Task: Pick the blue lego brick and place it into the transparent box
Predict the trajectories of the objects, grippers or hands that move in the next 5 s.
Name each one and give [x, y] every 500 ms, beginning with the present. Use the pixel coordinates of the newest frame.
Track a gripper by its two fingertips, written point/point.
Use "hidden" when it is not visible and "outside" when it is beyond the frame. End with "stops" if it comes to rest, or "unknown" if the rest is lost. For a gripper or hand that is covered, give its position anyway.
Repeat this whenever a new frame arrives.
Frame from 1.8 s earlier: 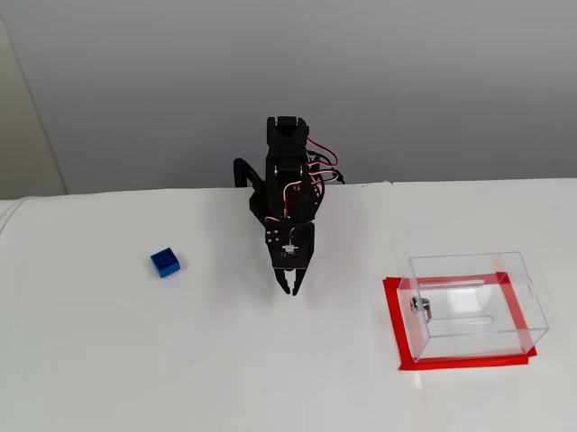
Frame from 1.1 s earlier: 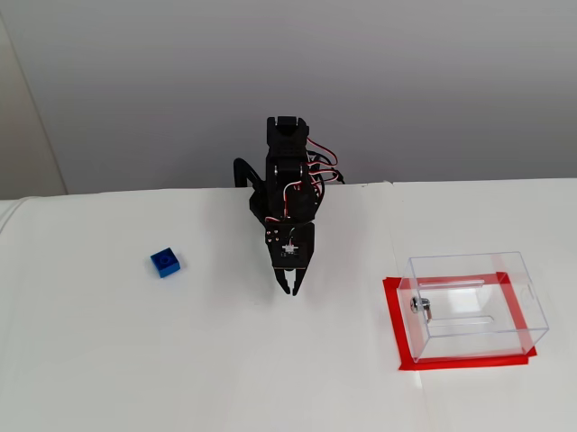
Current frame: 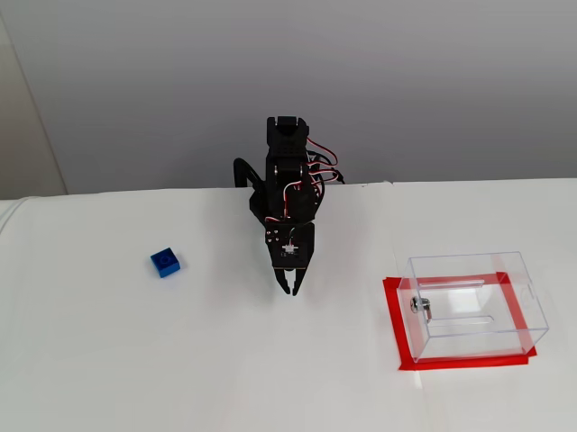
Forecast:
black robot gripper: [288, 293]/[294, 294] [288, 293]/[294, 294] [288, 293]/[294, 294] [288, 293]/[294, 294] [288, 293]/[294, 294] [288, 293]/[294, 294] [288, 293]/[294, 294] [290, 293]/[296, 295] [295, 291]/[301, 293] [304, 286]/[310, 288] [321, 295]/[328, 296]

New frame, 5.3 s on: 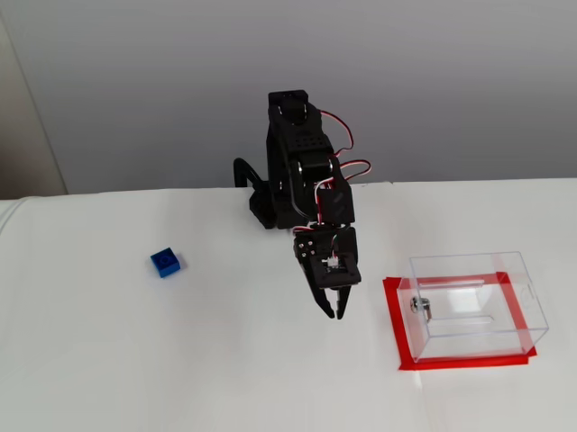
black robot gripper: [333, 317]/[339, 319] [298, 318]/[305, 320] [231, 309]/[236, 313] [172, 286]/[176, 290] [160, 266]/[163, 270] [176, 256]/[179, 260] [172, 246]/[176, 252] [156, 243]/[163, 252] [144, 242]/[153, 254] [147, 248]/[155, 263] [149, 254]/[157, 272]

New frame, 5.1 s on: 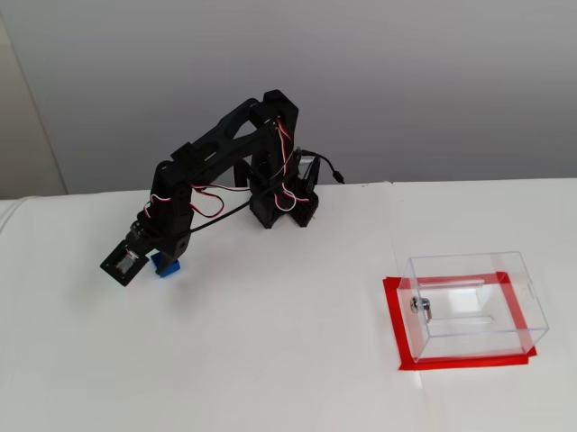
blue lego brick: [165, 263] [165, 263] [165, 263] [165, 264] [166, 265] [166, 265] [167, 265] [157, 262] [172, 259] [205, 260] [266, 264]
black robot gripper: [150, 256]/[158, 274] [152, 256]/[162, 274] [157, 257]/[170, 275] [158, 258]/[172, 275] [160, 258]/[174, 274] [160, 259]/[174, 274] [160, 259]/[174, 274] [149, 257]/[163, 272] [162, 254]/[179, 268] [191, 256]/[218, 268] [250, 264]/[281, 267]

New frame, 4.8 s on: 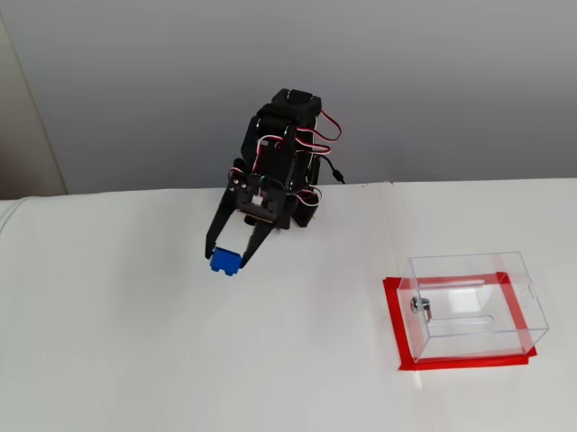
blue lego brick: [225, 261] [328, 269] [394, 255] [435, 256] [465, 269] [482, 279] [483, 280] [471, 315] [470, 321] stops
black robot gripper: [208, 257]/[241, 267] [313, 273]/[342, 267] [387, 262]/[402, 249] [433, 266]/[442, 250] [465, 280]/[472, 263] [483, 290]/[488, 273] [484, 292]/[490, 274] [480, 301]/[489, 274] [479, 302]/[489, 274] [486, 273]/[491, 264] [433, 260]/[438, 257]

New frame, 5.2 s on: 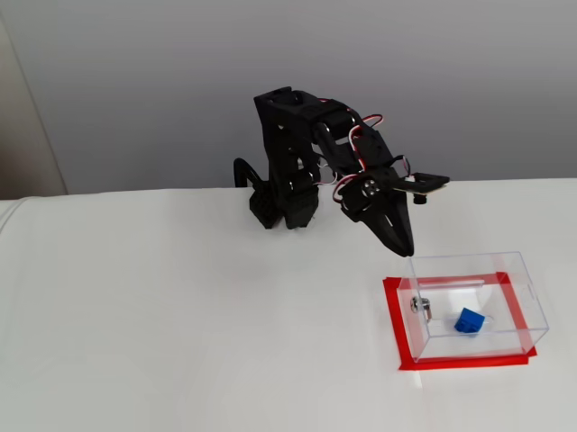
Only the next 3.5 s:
black robot gripper: [406, 257]/[411, 255] [359, 270]/[364, 269] [312, 283]/[318, 284] [284, 292]/[289, 294] [286, 295]/[292, 297] [290, 295]/[296, 297] stops

